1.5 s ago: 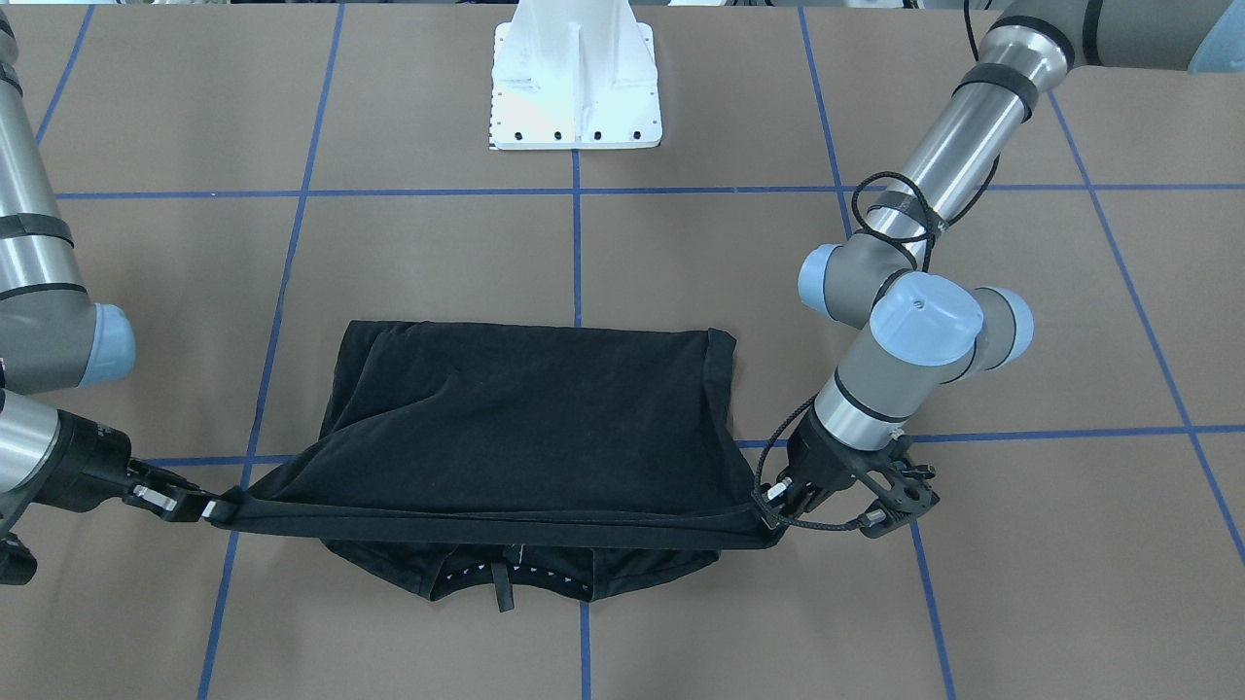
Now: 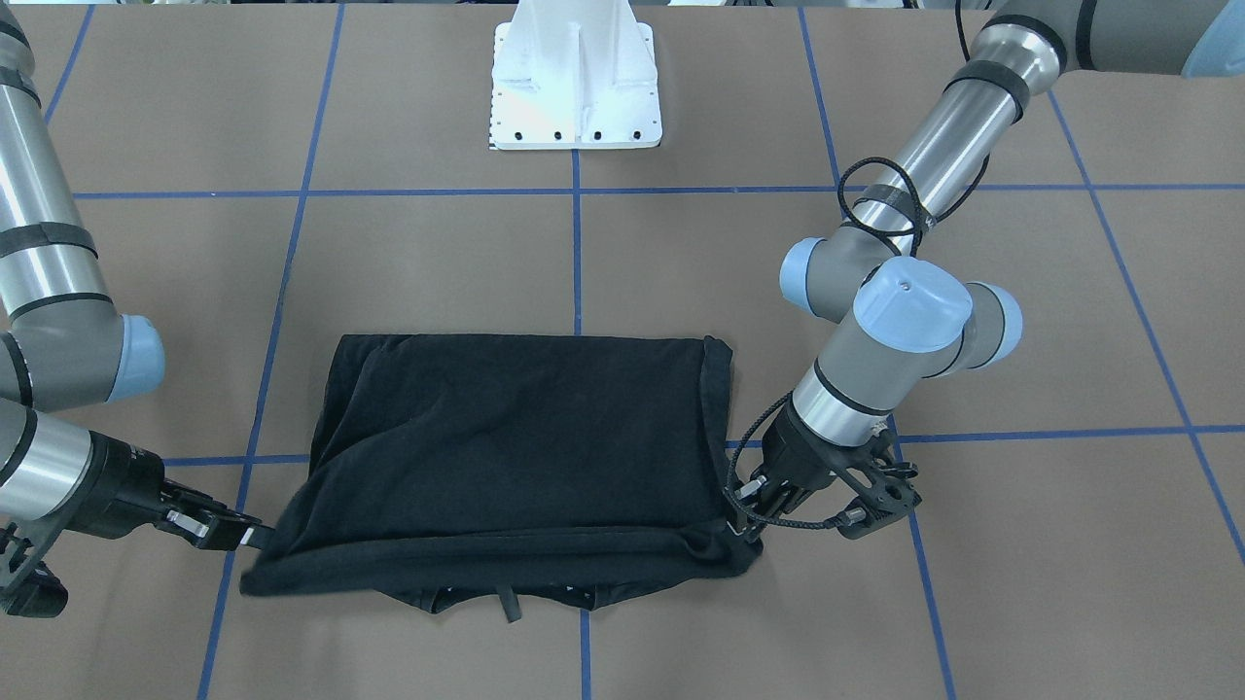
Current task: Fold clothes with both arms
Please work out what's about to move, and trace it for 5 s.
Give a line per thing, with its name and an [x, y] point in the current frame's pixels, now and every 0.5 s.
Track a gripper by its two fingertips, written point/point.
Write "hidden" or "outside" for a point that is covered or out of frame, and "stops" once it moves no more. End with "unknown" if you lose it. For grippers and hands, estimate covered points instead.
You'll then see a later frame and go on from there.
black garment: [521, 471] [521, 471] [521, 472] [521, 472] [521, 473] [521, 473] [521, 473] [510, 448] [492, 408] [499, 341] [523, 288]
robot's left gripper: [742, 538]/[731, 542] [788, 533]/[733, 554] [801, 523]/[744, 542] [800, 516]/[742, 535] [799, 513]/[741, 531] [798, 512]/[740, 530] [798, 512]/[739, 529] [798, 512]/[740, 530] [798, 512]/[740, 530] [795, 510]/[737, 528] [791, 505]/[732, 522]
robot's right gripper: [268, 535]/[263, 532] [283, 528]/[245, 505] [340, 439]/[295, 415] [395, 381]/[348, 361] [379, 365]/[333, 345] [386, 363]/[339, 343] [379, 369]/[335, 349] [366, 350]/[359, 347] [368, 257]/[365, 257] [424, 151]/[422, 152] [498, 72]/[495, 72]

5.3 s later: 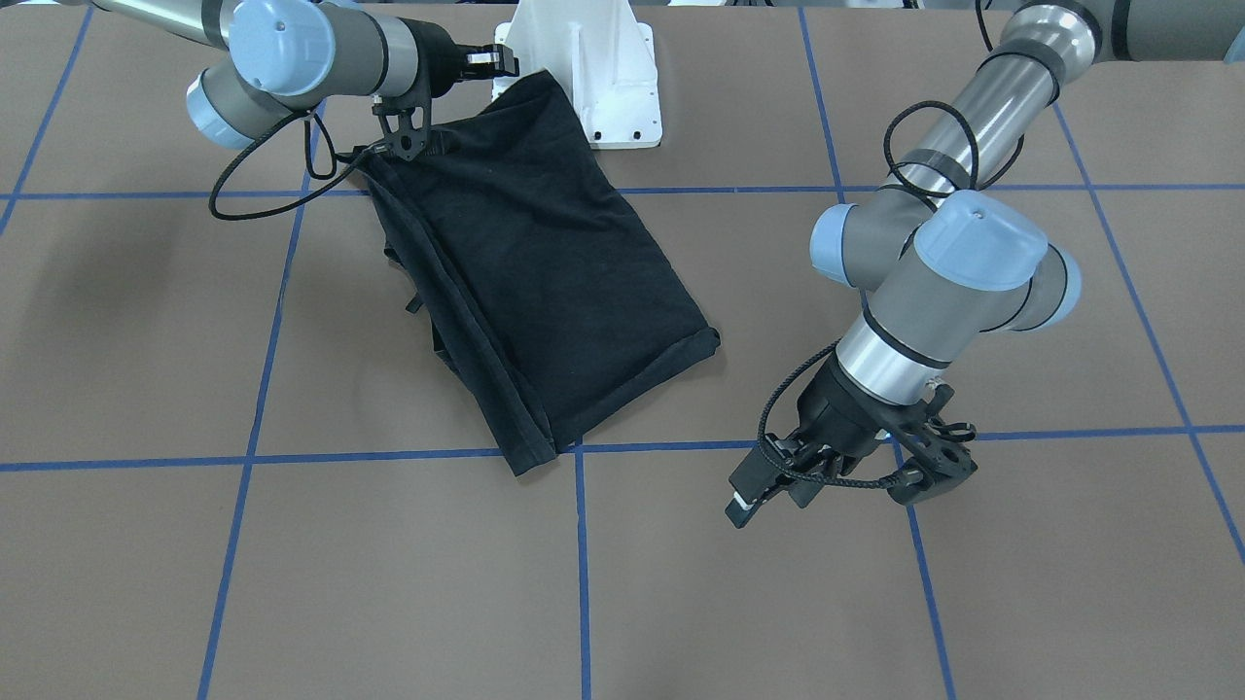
black garment: [539, 270] [539, 270] [539, 270] [539, 270] [539, 270] [539, 270] [539, 270] [549, 304] [567, 360] [573, 378] [578, 394]
robot's left gripper: [793, 503]/[734, 520] [788, 466]/[731, 478] [773, 375]/[721, 378] [741, 343]/[690, 344] [727, 343]/[685, 345] [713, 346]/[690, 347] [697, 340]/[693, 340] [713, 380]/[710, 380] [714, 482]/[711, 482] [695, 542]/[692, 543] [686, 568]/[683, 569]
robot's right gripper: [513, 65]/[496, 68] [492, 100]/[438, 106] [444, 159]/[392, 163] [426, 183]/[376, 186] [422, 188]/[373, 191] [420, 189]/[371, 192] [417, 191]/[368, 194] [409, 199]/[361, 200] [402, 211]/[354, 211] [392, 216]/[345, 215] [385, 225]/[338, 223]

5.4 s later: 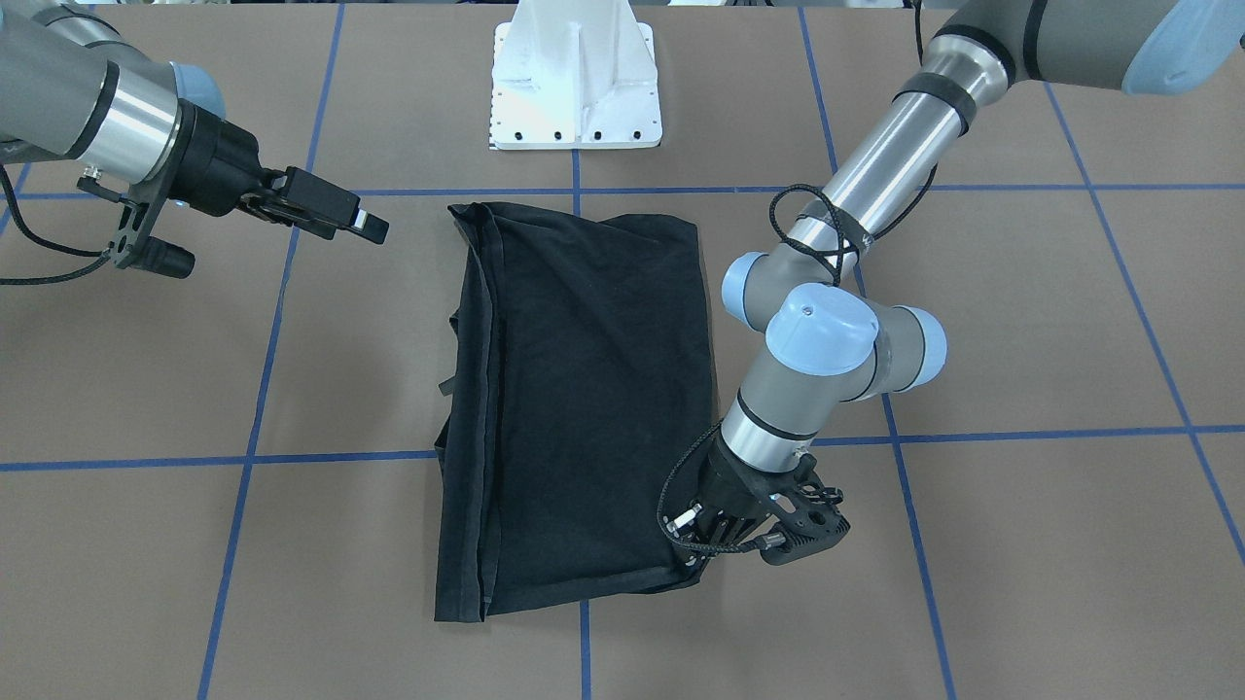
robot's left gripper: [689, 572]/[685, 573] [715, 576]/[671, 586] [788, 552]/[719, 560] [834, 522]/[770, 525] [850, 514]/[788, 518] stops
robot's right gripper: [383, 235]/[337, 232] [399, 242]/[352, 240] [446, 253]/[392, 256] [498, 268]/[436, 267] [511, 281]/[459, 280] [503, 310]/[471, 313] [505, 323]/[478, 325] [487, 328]/[477, 329] [484, 325]/[484, 325] [496, 320]/[482, 321] [506, 331]/[480, 332]

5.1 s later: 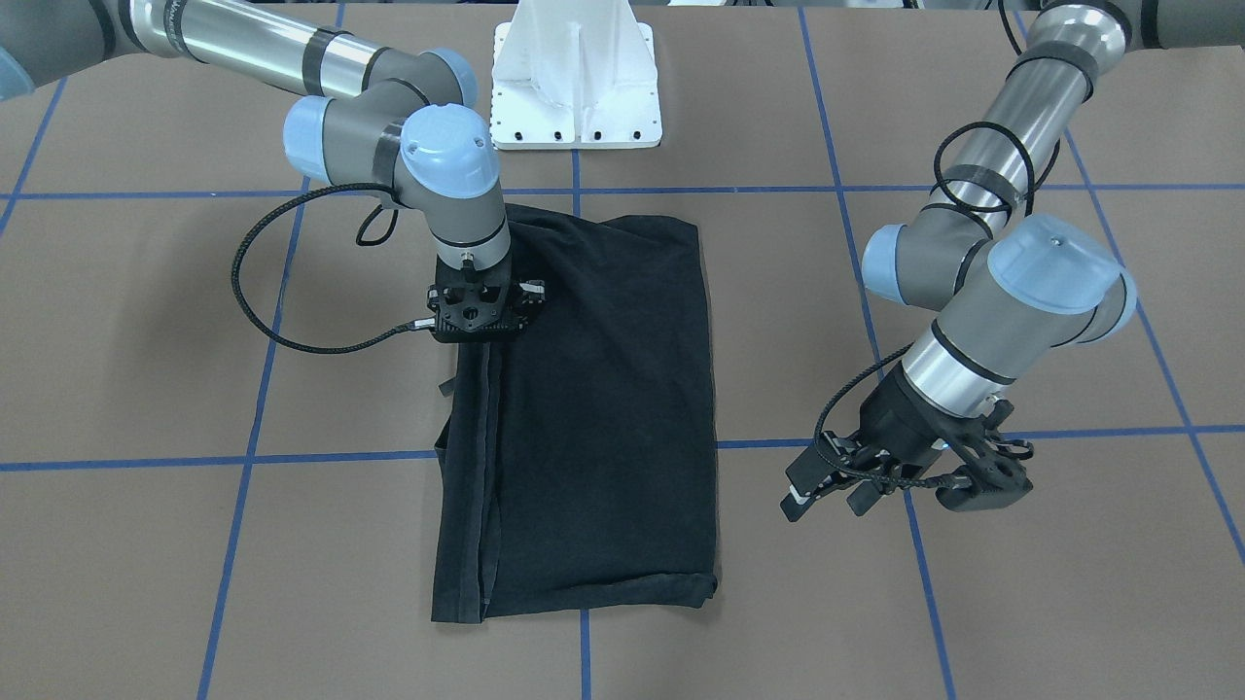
black garment: [582, 410] [582, 410] [582, 410] [582, 410] [582, 410] [537, 402] [521, 399] stops
robot's right gripper: [510, 334]/[484, 336] [505, 340]/[485, 341] [501, 343]/[477, 343] [490, 345]/[483, 345] [474, 350]/[473, 350] [401, 342]/[400, 342] [403, 327]/[372, 329] [452, 286]/[384, 287] [466, 253]/[400, 249] [455, 248]/[390, 243] [431, 253]/[366, 248]

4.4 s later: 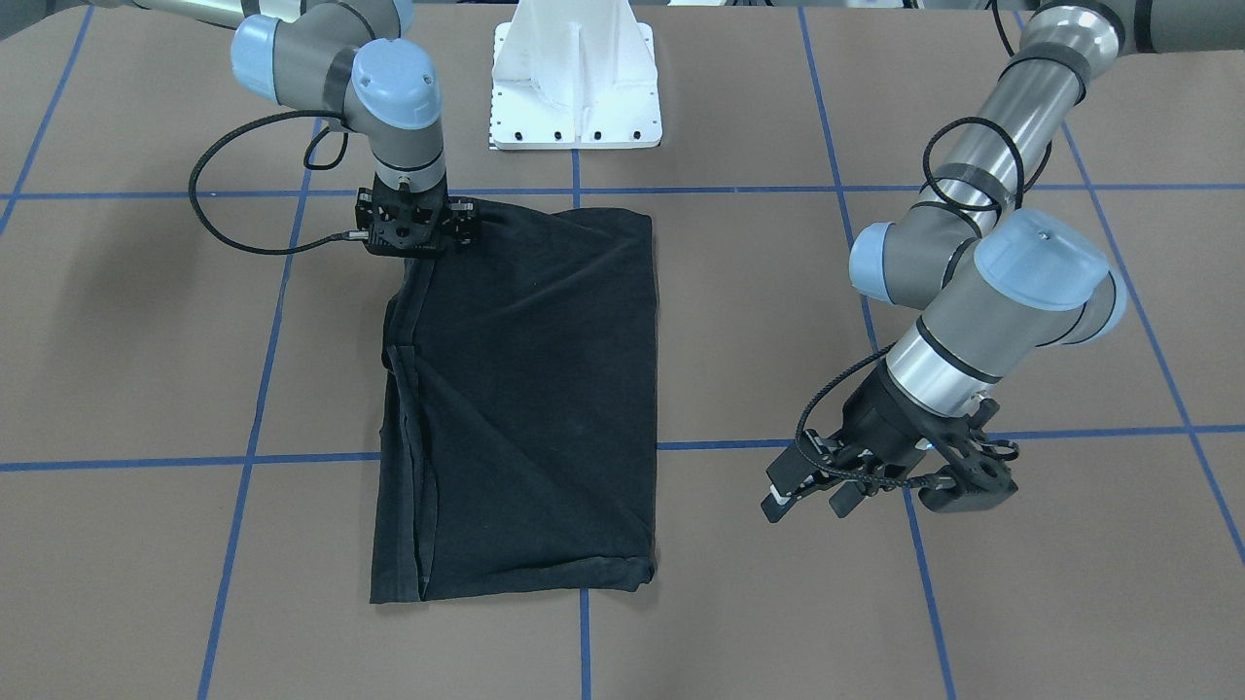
robot's left gripper: [832, 512]/[769, 515] [828, 511]/[765, 515] [823, 511]/[760, 514] [815, 509]/[752, 513] [807, 509]/[743, 511] [800, 515]/[734, 515] [785, 514]/[715, 511] [778, 507]/[706, 503] [774, 507]/[701, 501] [764, 507]/[688, 502] [756, 508]/[679, 505]
robot's right gripper: [456, 247]/[392, 243] [434, 252]/[369, 247] [404, 260]/[338, 256] [372, 269]/[305, 267] [375, 263]/[305, 265] [436, 297]/[365, 304] [436, 340]/[364, 348] [424, 354]/[352, 362] [401, 365]/[328, 376] [323, 383]/[246, 395] [320, 389]/[239, 406]

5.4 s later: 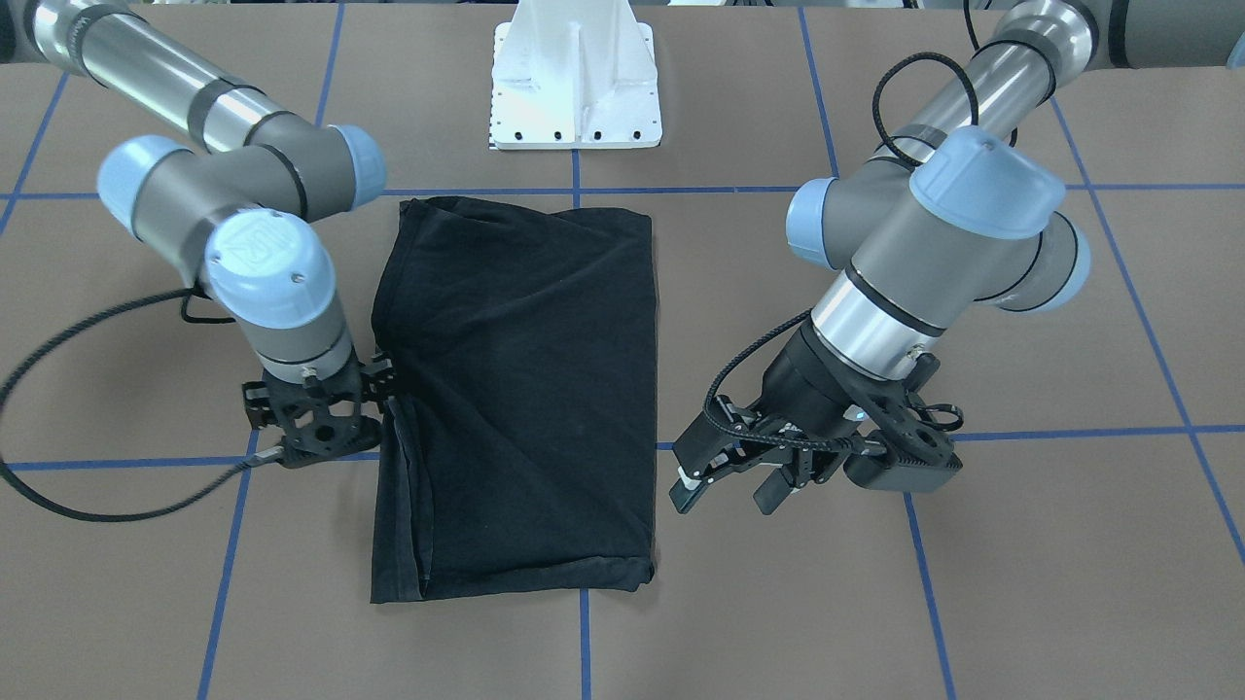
robot's right gripper: [387, 413]/[308, 433] [413, 457]/[337, 479] [428, 459]/[353, 481] [431, 454]/[358, 476] [401, 463]/[326, 484] [304, 475]/[225, 500] [301, 467]/[218, 493] [388, 477]/[308, 507] [388, 501]/[311, 531] [324, 523]/[243, 554] [289, 523]/[205, 558]

